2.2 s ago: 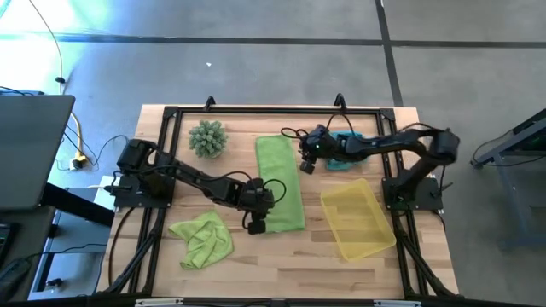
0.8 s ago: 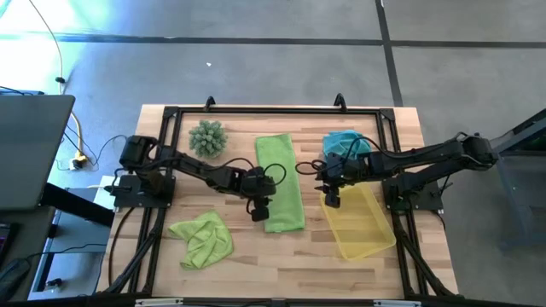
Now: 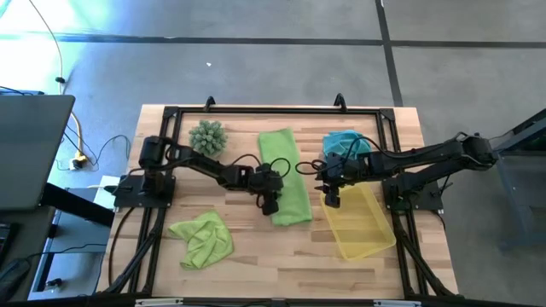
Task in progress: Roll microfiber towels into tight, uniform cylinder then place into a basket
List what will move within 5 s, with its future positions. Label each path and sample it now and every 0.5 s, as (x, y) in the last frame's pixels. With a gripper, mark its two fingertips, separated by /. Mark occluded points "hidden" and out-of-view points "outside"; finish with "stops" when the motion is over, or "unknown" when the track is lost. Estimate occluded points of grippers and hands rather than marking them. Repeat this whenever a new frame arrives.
folded green microfiber towel: (285, 177) (283, 165) (283, 165) (282, 165) (277, 172) stops
robot's left gripper: (280, 188)/(281, 192) (286, 184)/(286, 189) (279, 206)/(277, 214) (270, 203)/(270, 213) (266, 209)/(266, 219) (259, 213)/(256, 222) (260, 210)/(257, 219) (260, 202)/(256, 210) (265, 210)/(260, 218) (265, 210)/(260, 218) (268, 216)/(264, 224)
robot's right gripper: (314, 188)/(315, 180) (313, 188)/(314, 180) (309, 186)/(309, 178) (307, 190)/(306, 182) (305, 207)/(302, 199) (301, 222)/(296, 216) (313, 219)/(309, 212) (303, 216)/(298, 209) (300, 216)/(295, 210) (296, 220)/(294, 215) (295, 218)/(295, 218)

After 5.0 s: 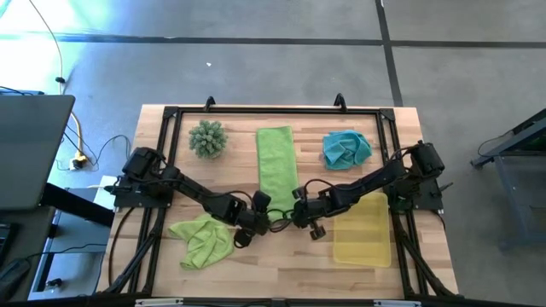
robot's left gripper: (268, 216)/(264, 224) (265, 217)/(265, 222) (265, 223)/(265, 223) (263, 210)/(263, 210) (263, 207)/(263, 207) (262, 206)/(262, 206) (261, 205)/(261, 205) (261, 205)/(262, 205) (261, 205)/(262, 205) (262, 206)/(262, 207) (256, 201)/(257, 206)
robot's right gripper: (295, 218)/(295, 218) (296, 219)/(295, 219) (296, 222)/(296, 222) (295, 211)/(295, 211) (295, 207)/(295, 204) (293, 216)/(292, 211) (294, 212)/(294, 207) (294, 209)/(295, 205) (290, 216)/(290, 210) (293, 218)/(293, 209) (294, 219)/(294, 210)

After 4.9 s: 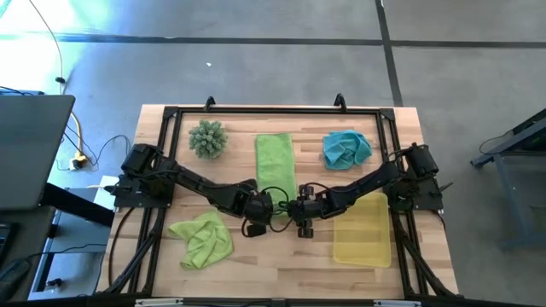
folded green microfiber towel: (276, 175) (276, 175) (276, 175) (276, 175) (276, 175) (273, 178) (268, 184) stops
robot's left gripper: (261, 205)/(262, 208) (237, 191)/(237, 199) (238, 200)/(240, 206) (255, 211)/(254, 222) (265, 208)/(264, 218) (262, 211)/(263, 214) (264, 229)/(264, 230) (261, 223)/(261, 223) (258, 219)/(258, 219) (260, 226)/(260, 226) (258, 220)/(258, 220)
robot's right gripper: (294, 219)/(294, 210) (295, 220)/(295, 211) (293, 219)/(294, 210) (291, 219)/(292, 210) (291, 219)/(292, 210) (292, 216)/(292, 212) (293, 222)/(293, 222) (292, 222)/(292, 222) (287, 208)/(287, 207) (288, 218)/(288, 218) (285, 206)/(285, 206)

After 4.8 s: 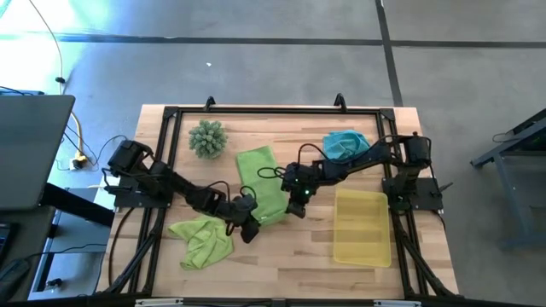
robot's left gripper: (260, 224)/(260, 224) (257, 218)/(257, 219) (257, 218)/(257, 219) (257, 219)/(258, 219) (258, 221)/(259, 224) (249, 217)/(250, 225) (254, 224)/(254, 232) (262, 227)/(261, 237) (259, 216)/(259, 226) (253, 212)/(256, 220) (256, 218)/(256, 218)

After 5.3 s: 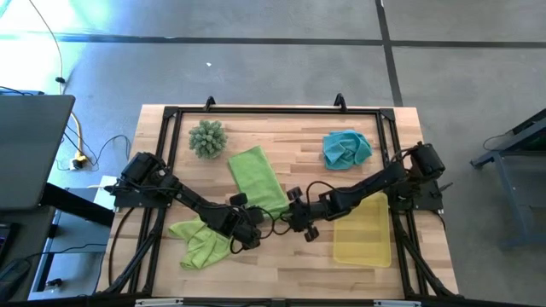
folded green microfiber towel: (258, 185) (258, 185) (254, 192) (251, 197) (249, 200) (247, 202) (248, 203) (249, 204) (251, 206) (253, 209) (254, 213)
robot's left gripper: (256, 217)/(256, 219) (256, 218)/(257, 219) (256, 224)/(256, 225) (257, 235)/(257, 236) (254, 239)/(255, 240) (250, 238)/(251, 238) (250, 238)/(251, 239) (250, 238)/(251, 239) (253, 243)/(254, 244) (256, 252)/(256, 253) (253, 253)/(253, 254)
robot's right gripper: (287, 220)/(284, 212) (286, 212)/(284, 205) (286, 213)/(286, 212) (285, 223)/(285, 222) (278, 214)/(278, 214) (281, 217)/(279, 212) (283, 224)/(278, 218) (281, 221)/(276, 213) (284, 228)/(283, 227) (287, 235)/(287, 234) (286, 237)/(285, 236)

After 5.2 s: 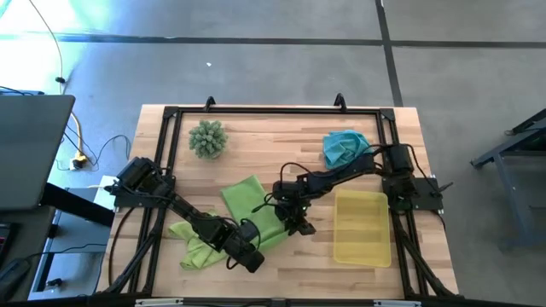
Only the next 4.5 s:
robot's right gripper: (289, 234)/(286, 229) (294, 247)/(288, 243) (285, 241)/(282, 237) (284, 237)/(280, 232) (288, 222)/(283, 214) (289, 246)/(285, 239) (286, 244)/(282, 237) (282, 240)/(278, 234) (281, 238)/(277, 230) (278, 231)/(278, 231)

